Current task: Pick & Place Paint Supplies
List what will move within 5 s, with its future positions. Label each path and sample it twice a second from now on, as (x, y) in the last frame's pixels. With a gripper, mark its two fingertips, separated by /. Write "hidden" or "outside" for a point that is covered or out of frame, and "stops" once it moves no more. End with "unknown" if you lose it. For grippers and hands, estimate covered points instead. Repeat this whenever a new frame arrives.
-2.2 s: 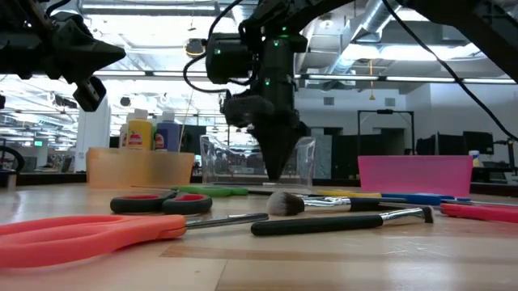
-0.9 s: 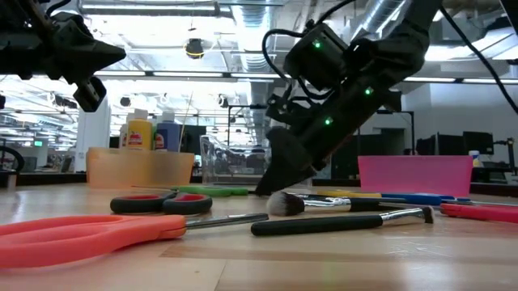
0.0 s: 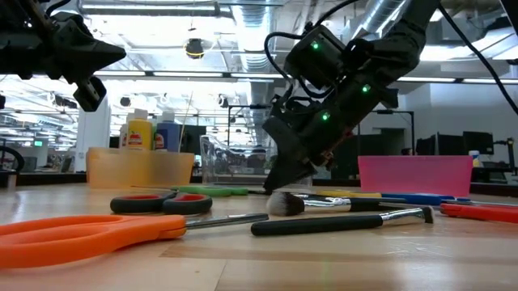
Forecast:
robot's right gripper: (264, 189)/(264, 189) (260, 165)/(262, 166) (284, 182)/(290, 183) (296, 167)/(300, 168) (276, 190)/(281, 189) (290, 196)/(294, 194) (301, 209)/(302, 208) (299, 206)/(299, 206) (286, 180)/(286, 180) (296, 181)/(298, 181) (306, 202)/(308, 200)

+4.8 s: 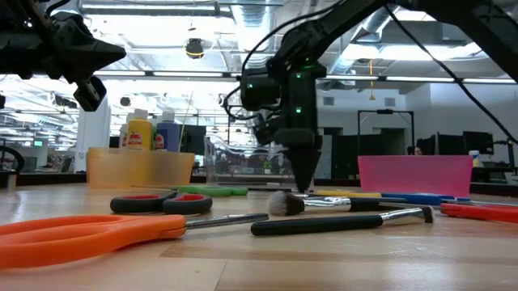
thin black paintbrush: (278, 191) (276, 189) (277, 190) (278, 191) (278, 191) (278, 191) (278, 191) (277, 190) (274, 179) (263, 139) (256, 129)
robot's right gripper: (301, 195)/(304, 193) (307, 205)/(307, 205) (295, 183)/(295, 183) (295, 183)/(296, 183) (303, 175)/(304, 176) (297, 176)/(299, 176) (315, 203)/(317, 200) (311, 203)/(311, 202) (306, 195)/(306, 195) (289, 130)/(289, 130) (273, 28)/(273, 28)

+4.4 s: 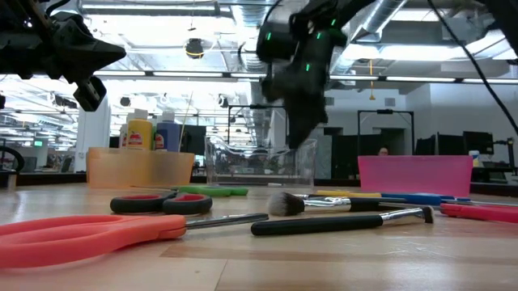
thin black paintbrush: (264, 141) (258, 131) (251, 121) (259, 147) (261, 161) (259, 184) stops
robot's right gripper: (290, 149)/(290, 149) (276, 42)/(276, 42) (261, 55)/(261, 55) (274, 154)/(274, 154) (282, 164)/(282, 164) (282, 151)/(285, 149) (291, 78)/(301, 83) (271, 150)/(288, 153) (277, 201)/(292, 199) (290, 213)/(291, 212) (278, 176)/(278, 176)

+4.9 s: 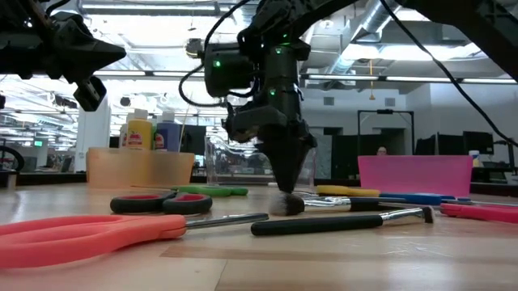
slim black and silver brush: (323, 195) hidden hidden hidden (270, 100) (265, 153) (259, 169) (253, 182) stops
robot's right gripper: (282, 197)/(283, 197) (259, 63)/(259, 63) outside outside (248, 84)/(248, 84) (249, 135)/(249, 135) (253, 137)/(255, 138) (284, 56)/(285, 69) (336, 38)/(321, 61) (358, 186)/(325, 188) (354, 237)/(343, 232)

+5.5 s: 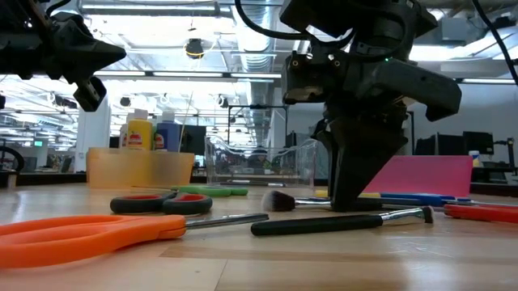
large fluffy brush: (333, 203) (353, 197) (303, 96) hidden hidden (265, 80) (260, 136) (275, 158) (273, 172) (272, 178) (272, 178)
robot's right gripper: (350, 235)/(347, 233) (345, 202)/(342, 202) (294, 95)/(293, 97) outside outside (257, 77)/(258, 79) (257, 137)/(258, 137) (271, 160)/(272, 160) (266, 121)/(270, 126) outside/(293, 18) outside/(321, 31)

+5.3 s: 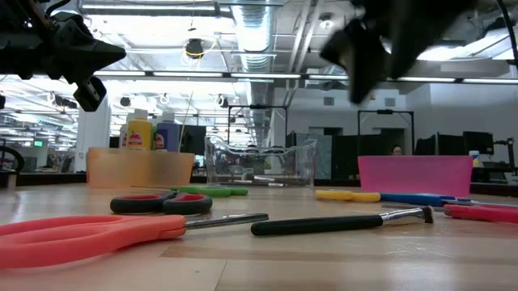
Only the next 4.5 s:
black brush with angled bristles: (342, 222) (342, 222) (340, 219) (325, 214) (297, 209) (303, 210) (300, 211) (299, 211) (299, 210) (295, 210)
robot's right gripper: (391, 86)/(356, 107) (404, 159)/(363, 167) (425, 270)/(397, 258) (398, 234)/(397, 233) (287, 22)/(287, 22) (311, 113)/(311, 113) (313, 153)/(316, 154) (325, 224)/(351, 218) (368, 253)/(375, 249) (365, 226)/(365, 226)

